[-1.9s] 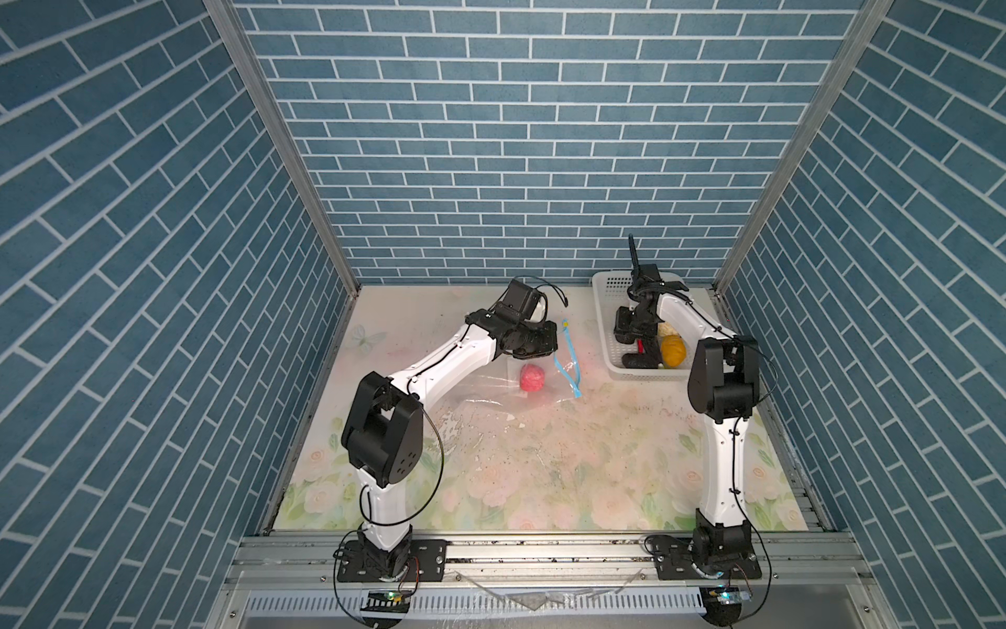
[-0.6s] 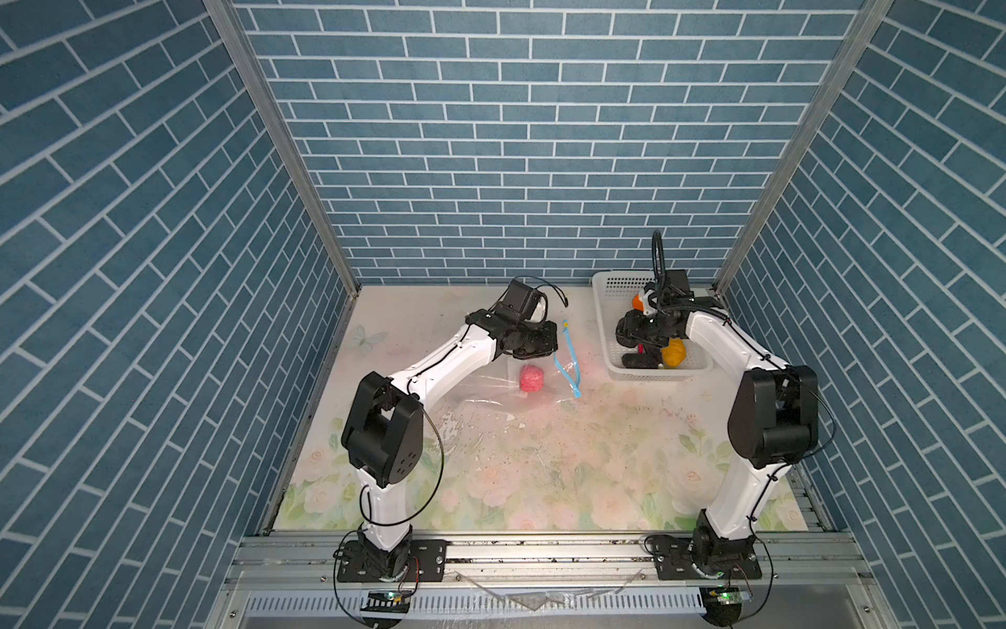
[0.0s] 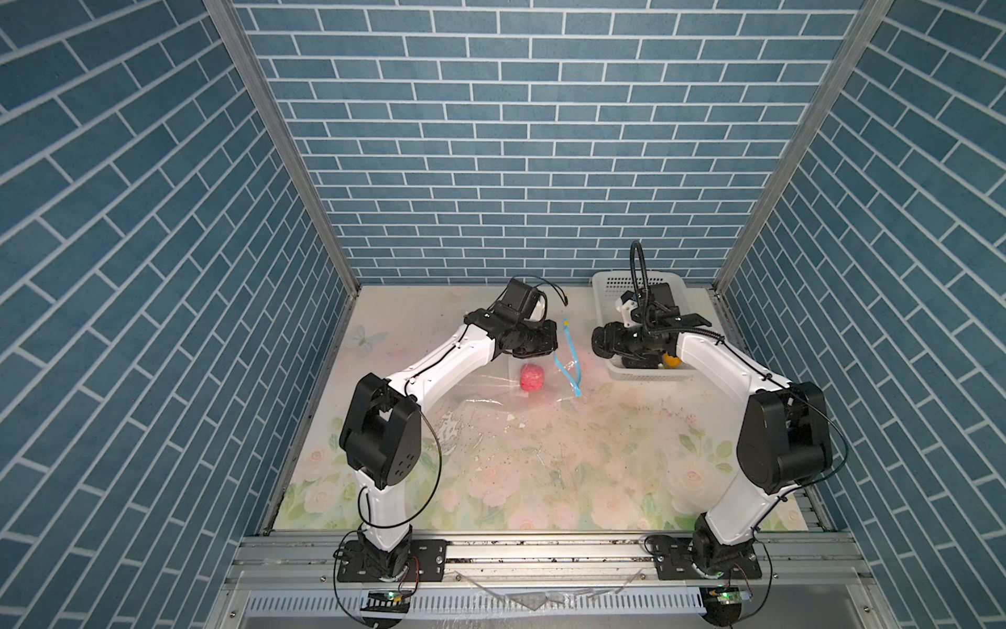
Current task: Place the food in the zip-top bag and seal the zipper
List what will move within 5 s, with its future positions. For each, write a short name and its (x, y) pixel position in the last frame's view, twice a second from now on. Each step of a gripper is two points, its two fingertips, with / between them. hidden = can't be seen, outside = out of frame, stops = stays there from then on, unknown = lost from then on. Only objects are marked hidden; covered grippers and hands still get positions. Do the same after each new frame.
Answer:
round red fruit: (531, 377) (530, 376) (528, 376) (527, 376) (526, 376) (525, 376) (525, 376) (509, 378) (505, 381) stops
dark avocado: (602, 343) (588, 343) (577, 347) (573, 350) (572, 352) (572, 353) (571, 355) (538, 374) (530, 379) stops
robot's right gripper: (594, 343)/(611, 348) (579, 344)/(595, 347) (567, 348)/(583, 352) (565, 351)/(580, 354) (565, 353)/(580, 356) (564, 356)/(579, 359) (562, 358)/(578, 361) (560, 359)/(579, 363) (574, 362)/(592, 366) stops

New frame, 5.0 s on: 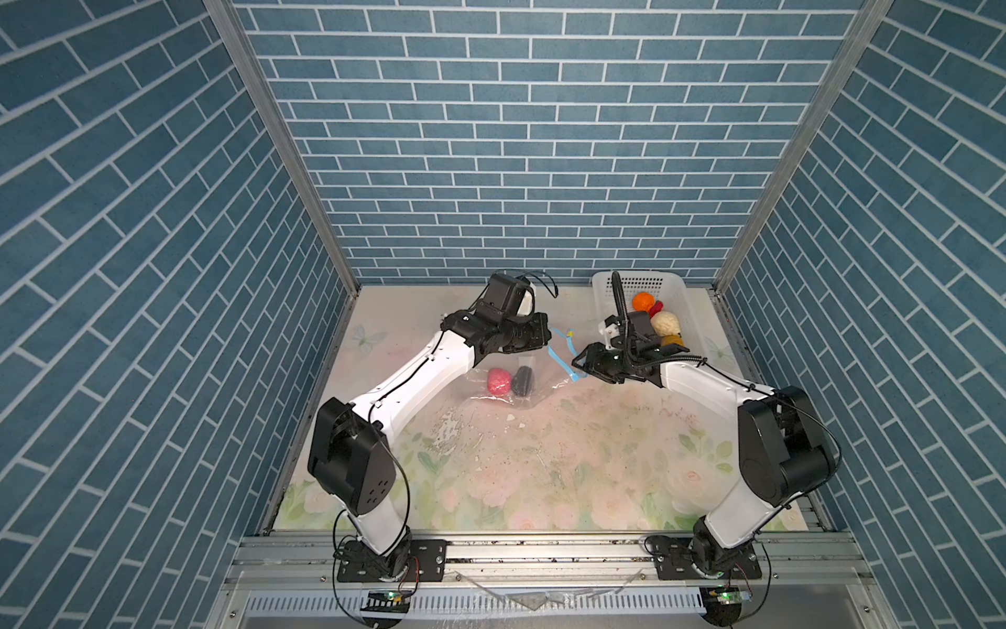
robot's right gripper: (574, 362)/(587, 369) (578, 363)/(587, 369) (575, 361)/(578, 363) (570, 362)/(571, 362) (567, 360)/(567, 361) (563, 364)/(564, 365) (564, 365)/(574, 370) (603, 344)/(619, 348) (644, 327)/(665, 330) (659, 326)/(683, 330) (655, 320)/(681, 325)

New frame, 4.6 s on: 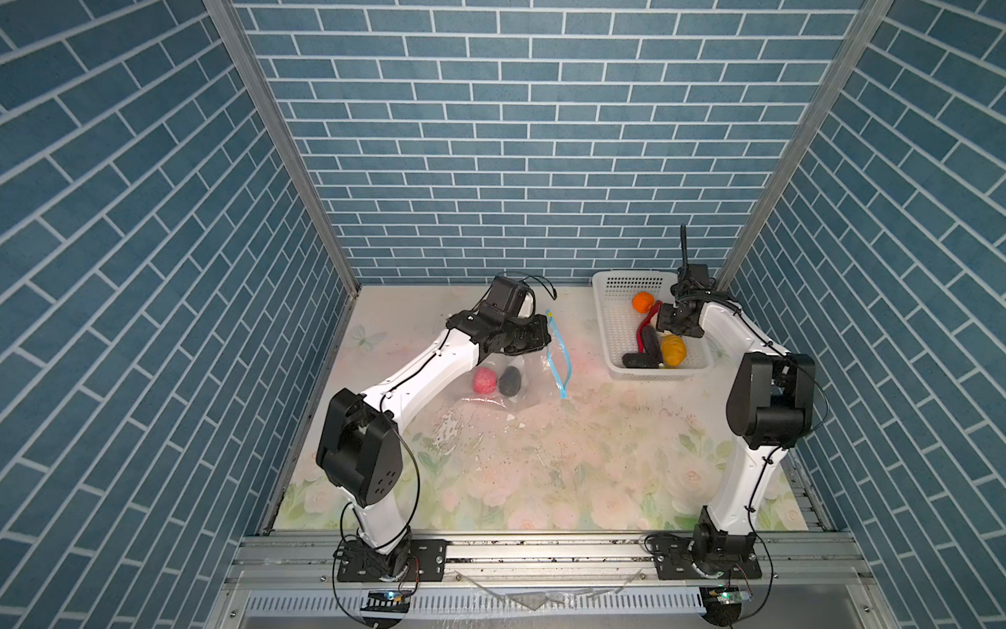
round beige food: (666, 324) (664, 323) (662, 323) (660, 322) (659, 322) (659, 321) (660, 314) (657, 310) (627, 330) (607, 338) (587, 345)
robot's right gripper: (660, 324)/(684, 328) (654, 319)/(680, 324) (648, 324)/(675, 329) (645, 321)/(673, 326) (645, 319)/(671, 323) (644, 318)/(668, 323) (644, 310)/(667, 316) (641, 306)/(664, 314) (615, 326)/(636, 334) (582, 338)/(602, 346) (566, 342)/(584, 349)

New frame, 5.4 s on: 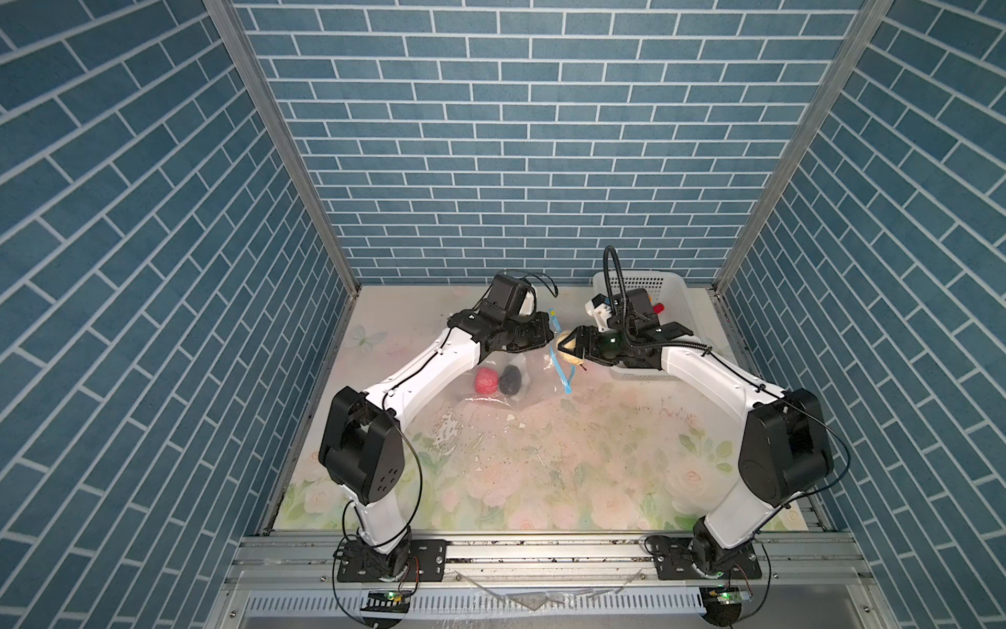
round beige food: (571, 351) (569, 354) (568, 356) (566, 358) (566, 359) (556, 365) (541, 373) (531, 377) stops
robot's right gripper: (559, 347)/(578, 354) (556, 350)/(575, 356) (554, 354)/(573, 360) (553, 355)/(572, 361) (551, 356)/(572, 362) (550, 356)/(571, 362) (547, 354)/(572, 360) (549, 355)/(574, 361) (572, 348)/(599, 351) (620, 328)/(651, 330) (649, 309)/(681, 313)

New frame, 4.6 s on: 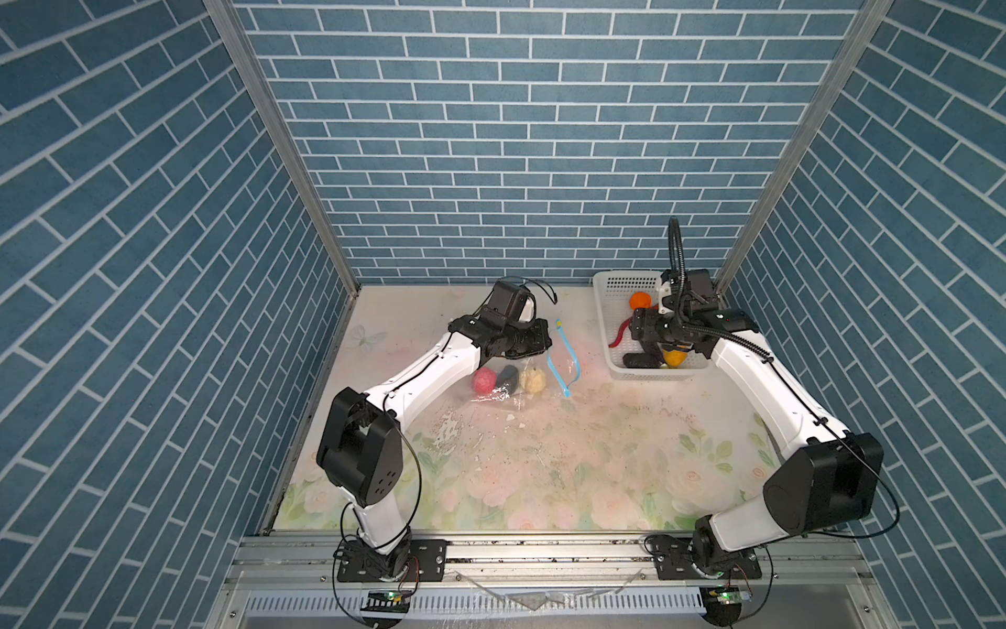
small orange: (640, 302) (640, 302) (640, 302) (640, 302) (640, 302) (640, 302) (640, 300) (628, 309) (601, 332) (581, 353) (572, 365)
robot's right gripper: (631, 325)/(663, 328) (651, 308)/(681, 313) (641, 296)/(668, 298) (633, 300)/(658, 301) (628, 299)/(649, 301) (629, 299)/(645, 301) (631, 295)/(646, 297) (621, 302)/(637, 304) (590, 329)/(607, 330) (572, 352)/(587, 354) (561, 360)/(576, 362)

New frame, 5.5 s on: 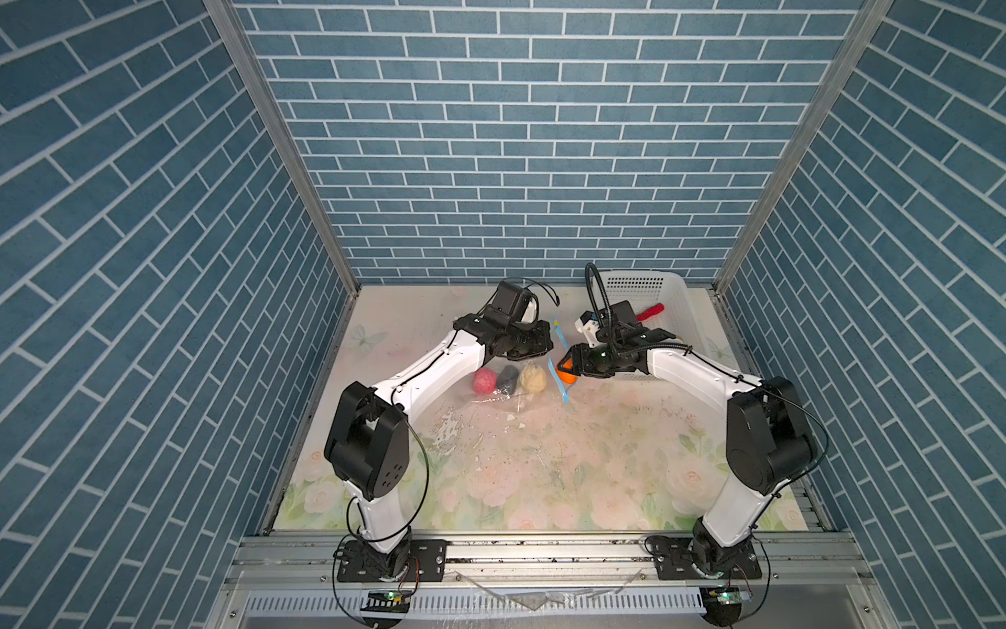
robot's right gripper: (559, 368)/(574, 370) (554, 370)/(574, 373) (554, 370)/(576, 372) (573, 353)/(591, 357) (604, 346)/(625, 354) (630, 338)/(655, 343) (638, 336)/(663, 338) (640, 334)/(661, 336) (637, 337)/(654, 339) (637, 337)/(652, 339) (641, 327)/(656, 329)

